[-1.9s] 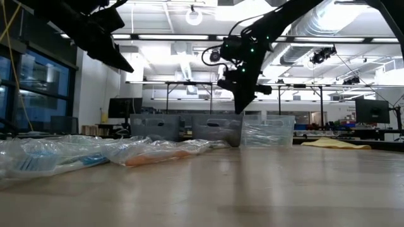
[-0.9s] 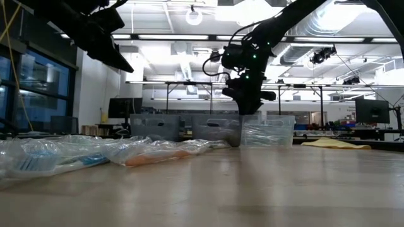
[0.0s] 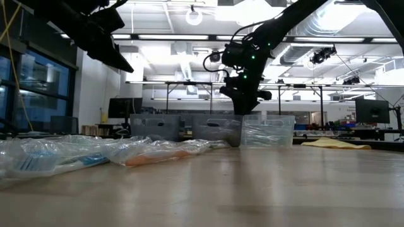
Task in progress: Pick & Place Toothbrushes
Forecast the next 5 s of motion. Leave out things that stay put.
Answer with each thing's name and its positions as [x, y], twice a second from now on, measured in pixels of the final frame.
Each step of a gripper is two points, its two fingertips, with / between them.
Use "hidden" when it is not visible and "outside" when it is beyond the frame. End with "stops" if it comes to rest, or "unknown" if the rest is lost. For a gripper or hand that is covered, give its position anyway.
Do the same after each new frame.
wrapped green toothbrush: [198, 145] [198, 145] [198, 145] [198, 145] [198, 145] [198, 145] [198, 145] [198, 145] [205, 146] [223, 136] [244, 125]
wrapped blue toothbrush: [61, 163] [61, 163] [61, 163] [61, 163] [61, 163] [61, 163] [61, 163] [61, 163] [69, 162] stops
robot's right gripper: [236, 120]/[241, 120] [234, 125]/[239, 125] [236, 124]/[236, 124] [246, 124]/[246, 124] [240, 124]/[244, 124] [234, 95]/[238, 97] [223, 118]/[216, 115] [216, 151]/[209, 145] [216, 151]/[215, 150] [244, 101]/[244, 101] [260, 105]/[261, 105]

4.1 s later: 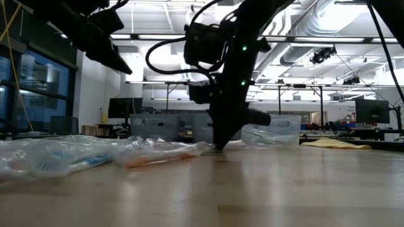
wrapped green toothbrush: [207, 146] [227, 134] [248, 123] [264, 116] [267, 131] [266, 135] stops
wrapped orange toothbrush: [163, 156] [165, 156] [166, 156] [167, 156] [167, 156] [167, 156] [167, 156] [167, 156] [166, 156] [165, 155] [166, 144]
robot's right gripper: [220, 149]/[219, 148] [250, 95]/[250, 95] [261, 106]/[261, 106] [266, 117]/[267, 117] [270, 134]/[271, 134] [269, 138]/[272, 138] [260, 116]/[268, 117] [234, 96]/[234, 97] [216, 116]/[206, 113] [211, 150]/[199, 143] [209, 149]/[206, 148]

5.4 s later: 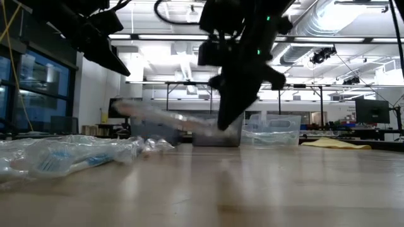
wrapped orange toothbrush: [173, 119] [193, 96] [210, 104] [218, 105] [218, 117] [215, 119] [215, 120] [214, 122] stops
robot's right gripper: [221, 128]/[221, 128] [217, 105]/[217, 105] [229, 110]/[229, 110] [237, 108]/[237, 108] [239, 119]/[239, 119] [231, 120]/[231, 120] [231, 120]/[232, 120] [225, 118]/[232, 120] [202, 108]/[208, 110] [204, 118]/[211, 121] [205, 126]/[210, 128]

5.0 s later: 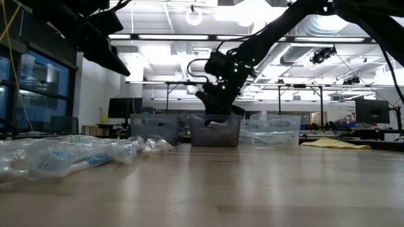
robot's left gripper: [129, 75]/[126, 73] [128, 75]/[125, 74] [128, 75]/[125, 73] [128, 76]/[125, 74] [128, 76]/[125, 74] [127, 78]/[124, 76] [94, 95]/[84, 93] [116, 87]/[105, 85] [30, 100]/[7, 94] outside outside
robot's right gripper: [205, 126]/[210, 128] [204, 114]/[205, 114] [209, 121]/[211, 122] [204, 114]/[212, 119] [214, 86]/[220, 90] [231, 78]/[233, 82] [249, 81]/[245, 85] [255, 81]/[253, 84] [254, 76]/[251, 79] [258, 70]/[254, 74] [255, 65]/[251, 69]

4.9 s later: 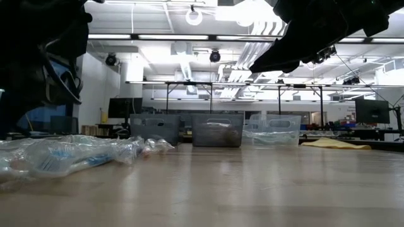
wrapped orange toothbrush: [14, 158] [14, 158] [9, 140] [63, 82] [176, 35] [204, 26] [206, 24] [200, 38] [188, 47] [201, 50] [194, 74]
wrapped blue toothbrush: [71, 162] [71, 162] [90, 161] stops
robot's left gripper: outside outside outside [66, 86]/[65, 86] [178, 37]/[178, 37] [207, 17]/[207, 17] [210, 15]/[210, 15] [198, 21]/[197, 19] [144, 36]/[143, 34] [129, 52]/[128, 51] [122, 51]/[120, 49]
robot's right gripper: [255, 65]/[251, 70] [254, 63]/[251, 68] [254, 62]/[250, 67] [250, 58]/[246, 65] [220, 38]/[219, 44] [204, 37]/[206, 43] [194, 34]/[195, 37] [190, 57]/[191, 58] [192, 72]/[193, 72] [205, 69]/[206, 70] [200, 88]/[201, 89]

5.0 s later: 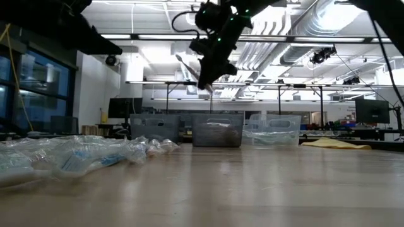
wrapped orange toothbrush: [194, 74] [202, 90] [210, 105] [217, 116] [217, 122] [218, 124] stops
robot's left gripper: [122, 51]/[120, 49] [121, 51]/[119, 50] [121, 53]/[118, 51] [121, 53]/[118, 51] [119, 57]/[116, 56] stops
robot's right gripper: [200, 88]/[201, 89] [207, 100]/[208, 101] [218, 116]/[219, 117] [223, 124]/[224, 125] [222, 123]/[228, 126] [205, 108]/[212, 110] [202, 118]/[209, 119] [201, 126]/[207, 127] [202, 115]/[208, 117] [204, 122]/[205, 122] [205, 118]/[205, 118]

